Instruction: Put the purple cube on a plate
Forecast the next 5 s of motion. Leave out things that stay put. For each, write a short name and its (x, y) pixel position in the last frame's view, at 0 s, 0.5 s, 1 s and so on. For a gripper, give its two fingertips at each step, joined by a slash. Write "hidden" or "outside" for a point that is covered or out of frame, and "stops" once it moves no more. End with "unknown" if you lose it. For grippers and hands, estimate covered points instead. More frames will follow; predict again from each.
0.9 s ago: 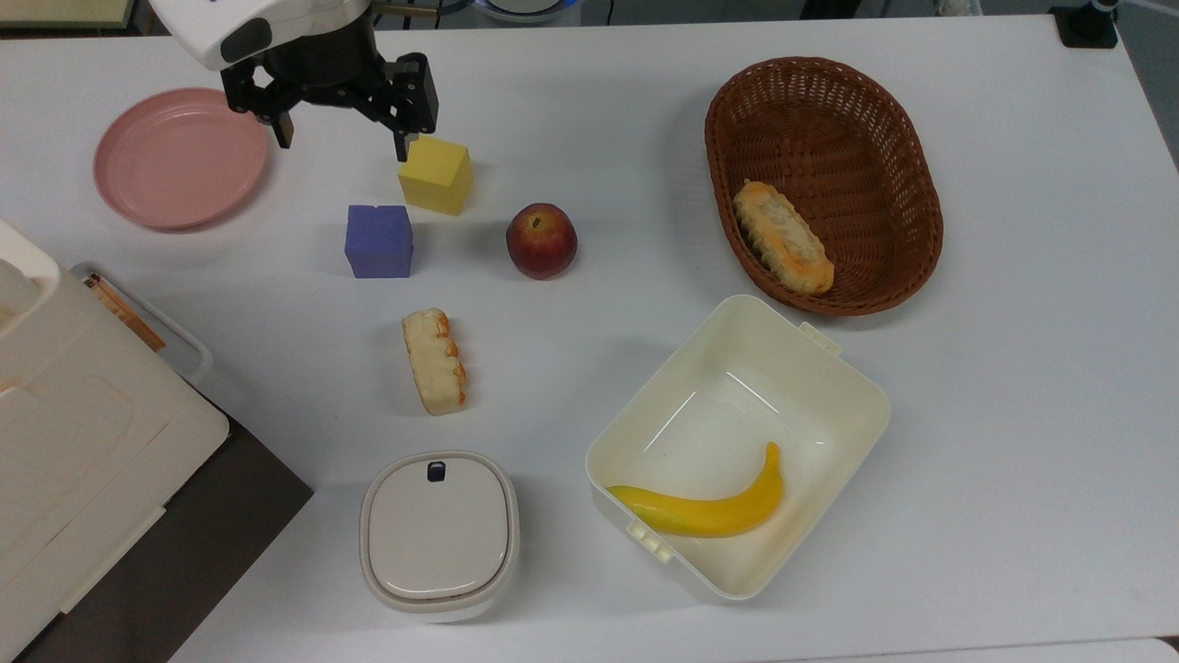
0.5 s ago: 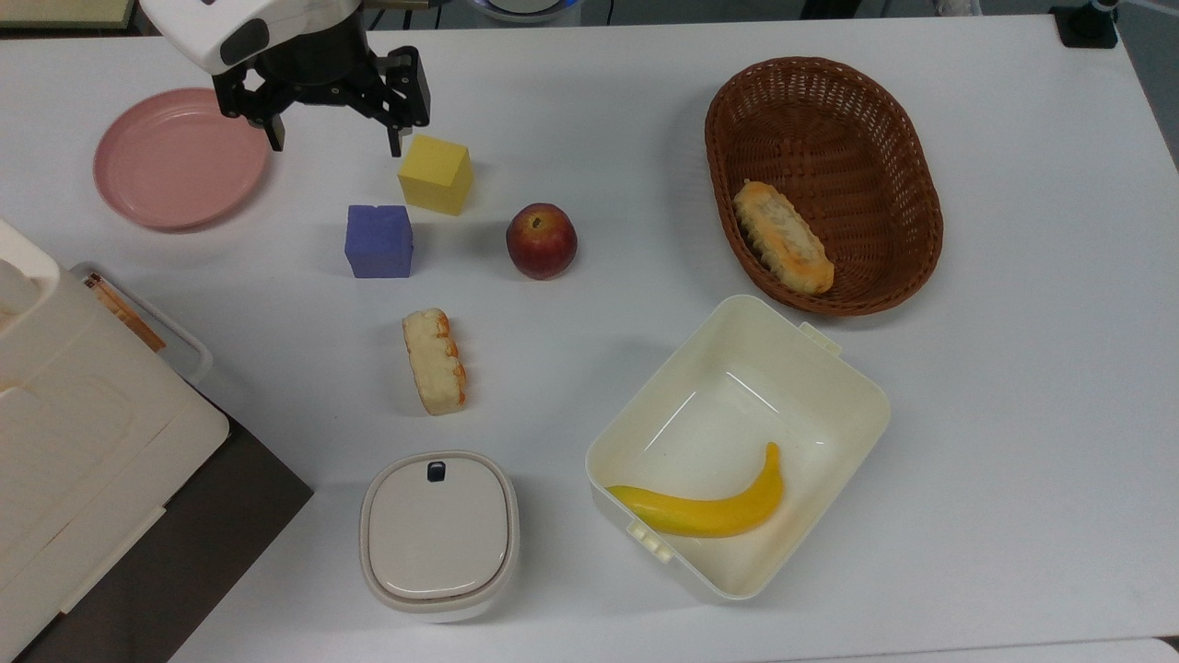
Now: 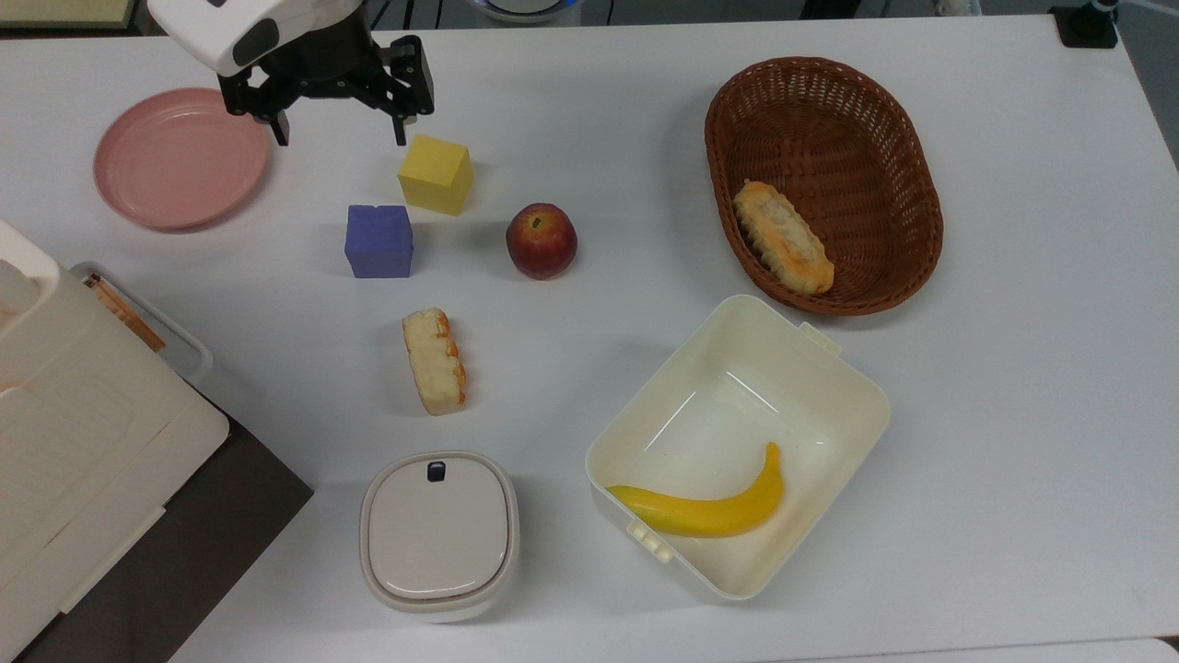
purple cube: (380, 241) (380, 241) (380, 241) (380, 241) (380, 241) (380, 241) (380, 241) (380, 241) (363, 238) (274, 190) (187, 134)
gripper: (287, 135)/(394, 135) (292, 136)/(399, 134) (299, 137)/(406, 134) (321, 149)/(425, 143) (343, 186)/(438, 178) (337, 200)/(424, 195) (321, 214)/(401, 212) (334, 233)/(410, 232) (339, 240)/(386, 242) (249, 181)/(302, 189) (151, 120)/(206, 127)

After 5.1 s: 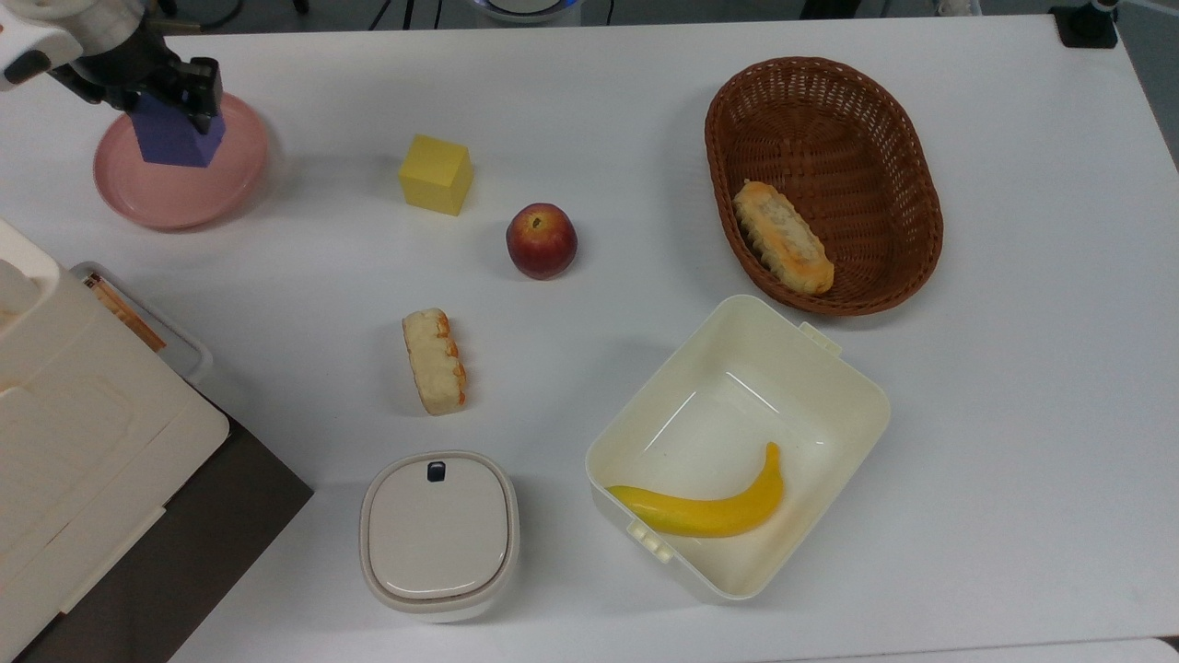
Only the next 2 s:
purple cube: (177, 127) (180, 130) (170, 165) (166, 179) (166, 179)
gripper: (146, 119)/(201, 125) (150, 125)/(199, 129) (121, 131)/(205, 134) (156, 128)/(252, 129) (305, 119)/(406, 112)

